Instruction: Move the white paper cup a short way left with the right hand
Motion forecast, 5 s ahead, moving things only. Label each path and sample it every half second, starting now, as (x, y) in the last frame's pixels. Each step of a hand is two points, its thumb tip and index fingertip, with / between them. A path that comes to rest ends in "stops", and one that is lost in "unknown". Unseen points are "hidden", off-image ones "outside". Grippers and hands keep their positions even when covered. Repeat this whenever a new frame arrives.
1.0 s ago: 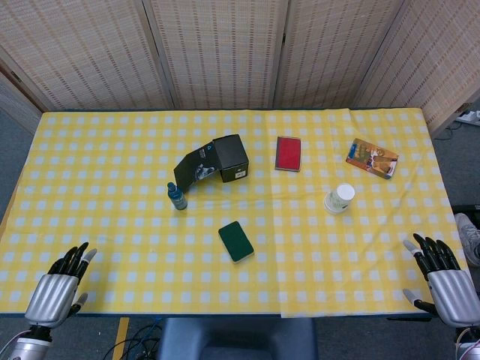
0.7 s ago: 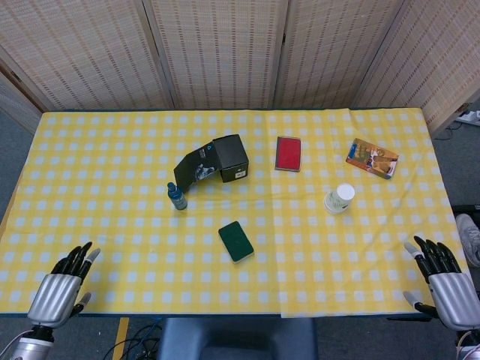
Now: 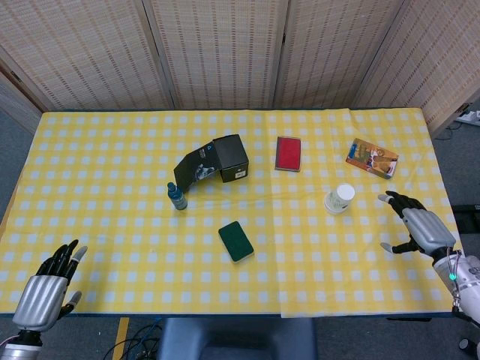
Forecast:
white paper cup: (340, 198) (340, 198) (340, 198) (340, 198) (340, 197) (339, 193) (336, 186) (319, 192) (302, 201) stops
left hand: (79, 292)/(85, 247) (77, 288)/(82, 243) (77, 287)/(81, 242) (74, 287)/(79, 242) (74, 286)/(79, 241) (76, 287)/(81, 242) (78, 289)/(84, 244) (73, 288)/(77, 242) (68, 290)/(71, 243) (70, 290)/(73, 244) (76, 290)/(82, 245)
right hand: (382, 245)/(379, 196) (354, 202)/(351, 160) (349, 205)/(347, 172) (347, 205)/(342, 176) (343, 200)/(340, 181) (343, 197)/(340, 177) (341, 193)/(337, 170) (323, 197)/(319, 175) (304, 206)/(299, 186) (304, 206)/(299, 164) (325, 211)/(320, 159)

